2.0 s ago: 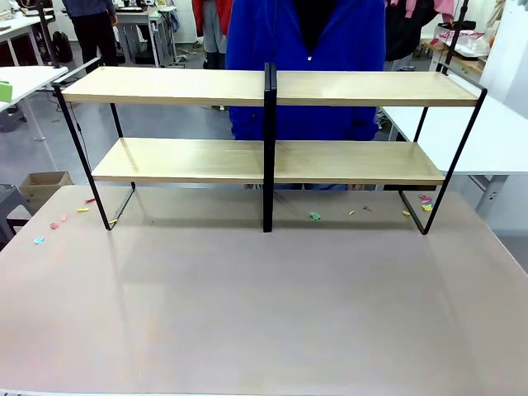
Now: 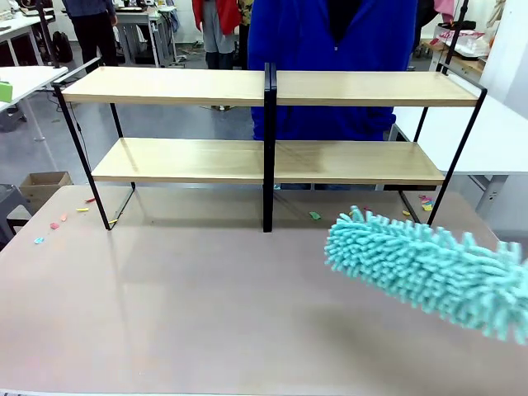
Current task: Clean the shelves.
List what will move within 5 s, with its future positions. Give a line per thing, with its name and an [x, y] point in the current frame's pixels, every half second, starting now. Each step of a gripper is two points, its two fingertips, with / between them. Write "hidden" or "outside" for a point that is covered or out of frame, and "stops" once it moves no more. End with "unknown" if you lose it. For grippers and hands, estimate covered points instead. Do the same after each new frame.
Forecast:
turquoise microfiber duster: [466, 285] [406, 276] [383, 271] [355, 251] [342, 247] [330, 243] [327, 241] [359, 243] [392, 246] [416, 246] [426, 241]
robot's right gripper: outside [434, 287]/[430, 287] [413, 290]/[409, 291] [375, 275]/[370, 275] [362, 279]/[357, 278] [337, 263]/[332, 263] [339, 269]/[334, 269] [361, 264]/[356, 263] [393, 275]/[388, 273] [437, 270]/[431, 268] [417, 269]/[411, 268]

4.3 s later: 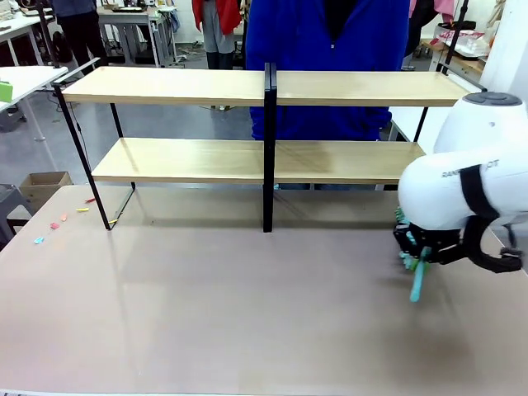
turquoise microfiber duster: [412, 247] [422, 243] [432, 239] [449, 226] [470, 207] [491, 188] [497, 130] [485, 169] [457, 226] [423, 261] [405, 257]
yellow paper scrap: hidden hidden hidden hidden hidden hidden [391, 290] [382, 298] [373, 306] stops
robot's right gripper: [422, 271]/[416, 269] [422, 269]/[416, 268] [440, 261]/[433, 260] [494, 272]/[487, 269] [500, 274]/[493, 273] outside outside outside outside [486, 287]/[481, 290] [436, 267]/[431, 269]

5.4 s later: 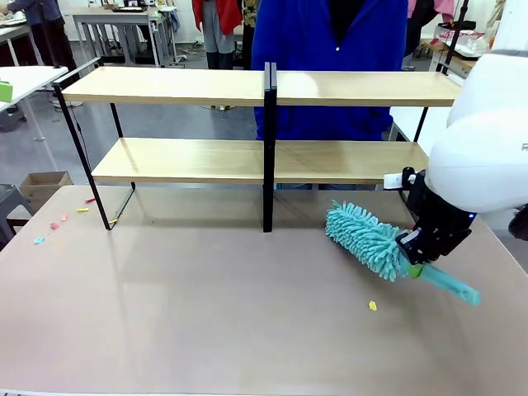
turquoise microfiber duster: [391, 250] [408, 252] [424, 255] [441, 257] [469, 246] [498, 234] [516, 217] [492, 177] [480, 106] [487, 76] [486, 85]
pink paper scrap: [412, 226] hidden hidden hidden hidden hidden [422, 253] stops
robot's right gripper: [419, 273]/[413, 274] [419, 278]/[413, 279] [444, 282]/[438, 282] [464, 287]/[456, 287] [483, 290]/[475, 290] outside outside outside outside outside outside

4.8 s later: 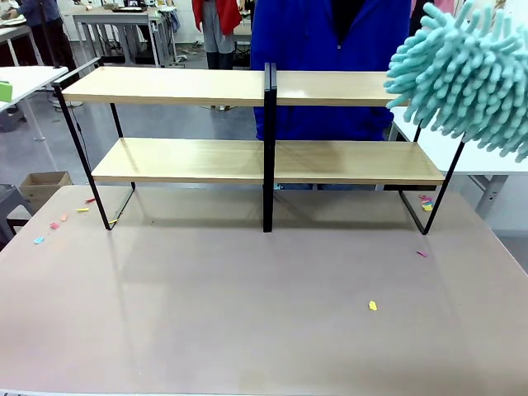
turquoise microfiber duster: [487, 85] [486, 86] [485, 87] [458, 188] [436, 252] [423, 260] [409, 268] [398, 298] [396, 304] stops
robot's left gripper: [8, 94]/outside [8, 94]/outside [8, 94]/outside [115, 139]/[129, 140] [110, 204]/[121, 227] [118, 249]/[129, 262] [111, 229]/[123, 247] stops
robot's right gripper: outside outside outside outside [504, 253]/[509, 254] [478, 270]/[480, 272] [464, 271]/[474, 278] [472, 243]/[483, 257] outside outside outside

